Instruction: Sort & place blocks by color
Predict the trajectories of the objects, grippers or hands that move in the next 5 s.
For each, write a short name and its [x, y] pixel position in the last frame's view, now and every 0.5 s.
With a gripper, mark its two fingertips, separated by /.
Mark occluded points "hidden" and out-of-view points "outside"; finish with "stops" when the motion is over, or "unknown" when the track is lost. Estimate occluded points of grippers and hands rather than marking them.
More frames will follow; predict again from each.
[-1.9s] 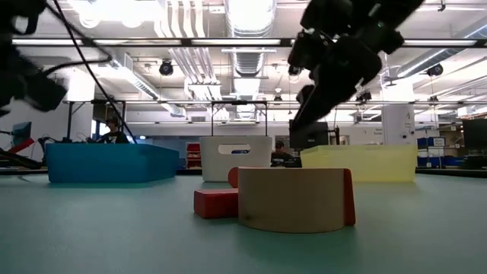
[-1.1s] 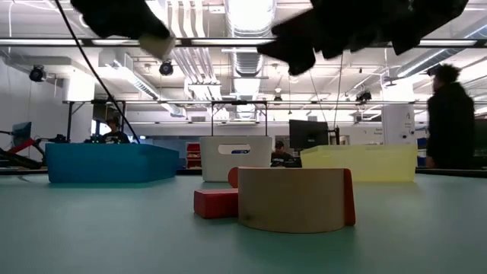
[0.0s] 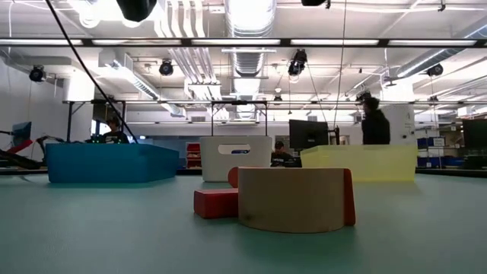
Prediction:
robot's left gripper: outside outside outside outside outside [199, 34]/[208, 13] [216, 62]/[228, 45] [241, 108]/[256, 99] [243, 150]/[261, 147] [238, 159]/[256, 157] [235, 168]/[252, 166]
robot's right gripper: outside outside outside outside outside [275, 66]/[277, 67] [334, 124]/[338, 126] [353, 160]/[357, 160] [345, 161]/[350, 161] [343, 161]/[350, 160] [340, 158]/[347, 158]

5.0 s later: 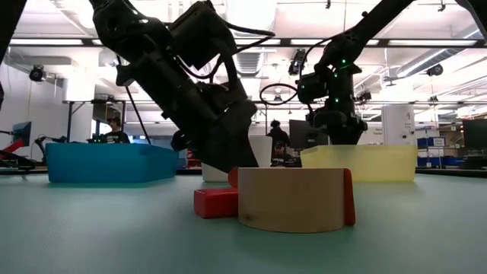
orange cylinder block: [239, 177] [237, 177] [243, 94] [242, 9] [215, 0] hidden hidden hidden [219, 5] [237, 43] [259, 90]
robot's left gripper: [235, 168]/[252, 166] [239, 177]/[247, 177] [249, 133]/[255, 131] [238, 10]/[240, 1] outside outside outside outside [219, 1]/outside [186, 24]/[185, 17] [173, 24]/[173, 18]
robot's right gripper: [340, 158]/[347, 158] [336, 143]/[344, 143] [308, 71]/[314, 78] outside/[285, 7] outside outside outside outside outside [227, 29]/[229, 34] [245, 90]/[248, 92]

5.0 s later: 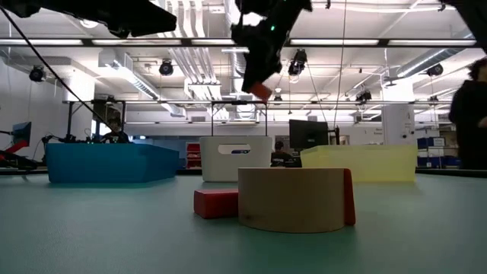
orange cylinder block: [259, 90] [243, 129] [239, 148] [239, 155] hidden hidden hidden hidden hidden hidden hidden
robot's left gripper: [173, 24]/[173, 18] [162, 22]/[162, 15] [164, 24]/[164, 17] [164, 24]/[164, 17] [164, 24]/[164, 17] [167, 30]/[167, 24] stops
robot's right gripper: [245, 90]/[248, 92] [229, 132]/[231, 132] [228, 149]/[230, 149] [227, 162]/[229, 163] [226, 163]/[229, 164] [229, 122]/[233, 126] [234, 50]/[234, 61] [290, 25]/[288, 49] outside outside outside

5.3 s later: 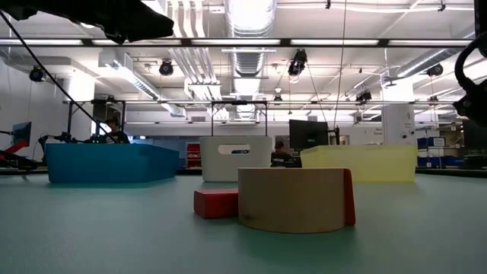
flat red block: hidden hidden [340, 62] [293, 34] [252, 20] [228, 21] [223, 21] [223, 21] [223, 21] [222, 19] [200, 44]
robot's left gripper: [170, 30]/[170, 23] [170, 30]/[170, 23] [174, 38]/[175, 27] [188, 38]/[191, 25] [204, 24]/[201, 4] [215, 35]/[215, 16] [218, 42]/[219, 24] [219, 37]/[220, 28] [219, 37]/[220, 28] [217, 33]/[218, 23] [193, 55]/[197, 47]
robot's right gripper: outside outside [405, 84]/[408, 93] [282, 38]/[281, 46] [251, 12]/[249, 20] [222, 17]/[223, 26] [222, 14]/[222, 24] [222, 16]/[222, 25] [222, 17]/[223, 29] [233, 18]/[234, 37] [278, 25]/[280, 36]

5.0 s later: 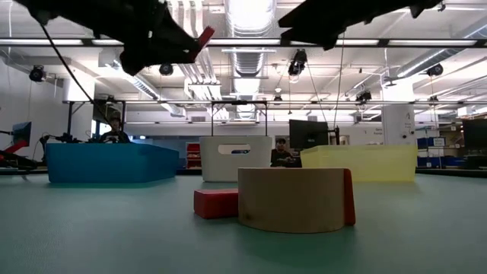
flat red block: [200, 44] [141, 96] [136, 119] hidden hidden hidden hidden hidden hidden hidden hidden
robot's left gripper: [193, 55]/[197, 47] [127, 97]/[134, 96] [115, 129]/[119, 129] [107, 152]/[110, 154] [108, 153]/[112, 156] [111, 144]/[116, 148] [167, 91]/[173, 85] [182, 63]/[185, 53] [183, 62]/[185, 54] stops
robot's right gripper: [278, 25]/[280, 36] [286, 30]/[287, 39] [289, 40]/[290, 47] [289, 40]/[290, 47] [289, 40]/[290, 47] [295, 52]/[296, 60] [325, 45]/[322, 69] [462, 78]/[480, 107] outside outside outside

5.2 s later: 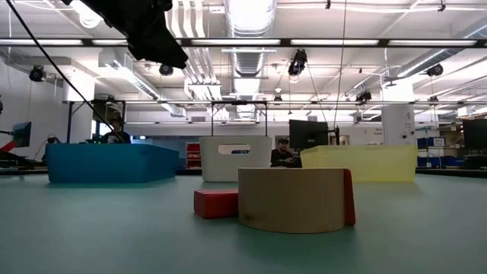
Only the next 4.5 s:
wooden triangle block: hidden hidden [478, 109] [365, 78] [332, 103] [345, 145] hidden hidden hidden hidden
robot's left gripper: [182, 64]/[184, 57] [183, 69]/[185, 62] [183, 69]/[185, 63] [183, 70]/[185, 63] [182, 70]/[184, 64] [182, 71]/[184, 64] [182, 71]/[183, 65] [182, 72]/[183, 65] [181, 78]/[183, 71] [178, 69]/[179, 58]
robot's right gripper: outside outside outside [349, 70]/[359, 76] [331, 107]/[338, 108] [344, 145]/[351, 145] [349, 161]/[356, 159] [347, 161]/[357, 158] [329, 127]/[339, 127] [305, 86]/[310, 92]

